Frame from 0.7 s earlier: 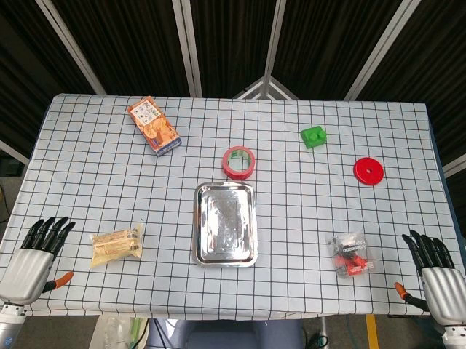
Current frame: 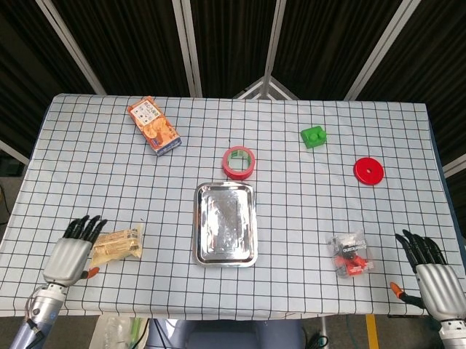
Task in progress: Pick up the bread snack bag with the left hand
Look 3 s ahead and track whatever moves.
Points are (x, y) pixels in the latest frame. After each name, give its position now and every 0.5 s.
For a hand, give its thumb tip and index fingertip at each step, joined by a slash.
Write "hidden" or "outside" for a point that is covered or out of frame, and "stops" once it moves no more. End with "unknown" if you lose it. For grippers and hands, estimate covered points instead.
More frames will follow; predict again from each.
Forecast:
yellow bread snack bag: (116, 245) (116, 245) (119, 242) (143, 222) (203, 205) (224, 208) (225, 209)
left robot hand: (98, 269)/(106, 220) (116, 262)/(127, 217) (118, 257)/(125, 226) (142, 237)/(151, 207) (201, 220)/(211, 189) (223, 228)/(239, 189) (220, 238)/(242, 194)
right robot hand: (391, 284)/(396, 234) (391, 278)/(396, 230) (396, 278)/(404, 229) (398, 276)/(406, 228) (414, 267)/(427, 219) (418, 264)/(434, 217) (414, 267)/(427, 219)

